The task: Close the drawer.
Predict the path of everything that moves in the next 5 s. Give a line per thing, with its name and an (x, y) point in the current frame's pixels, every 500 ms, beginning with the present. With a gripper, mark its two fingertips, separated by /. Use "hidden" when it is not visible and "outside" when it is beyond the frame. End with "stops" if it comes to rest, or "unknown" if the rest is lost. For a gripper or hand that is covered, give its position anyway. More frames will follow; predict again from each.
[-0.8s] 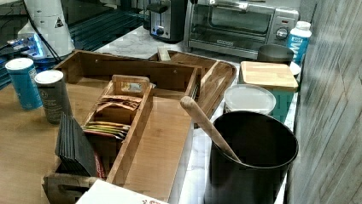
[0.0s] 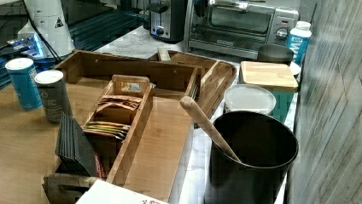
wooden drawer: (130, 80) (130, 80) (130, 80) (130, 80) (130, 80) (130, 80) (130, 80) (129, 83) (127, 85) (124, 90) hidden
black robot gripper: (202, 17)/(199, 15) (195, 26)/(192, 24) (189, 32)/(185, 30) (182, 37)/(179, 35) (173, 46)/(170, 44) (164, 55)/(161, 53) (156, 64)/(152, 63) (149, 66)/(146, 64) (143, 68)/(140, 66) (138, 74)/(135, 73) (131, 85)/(127, 84)

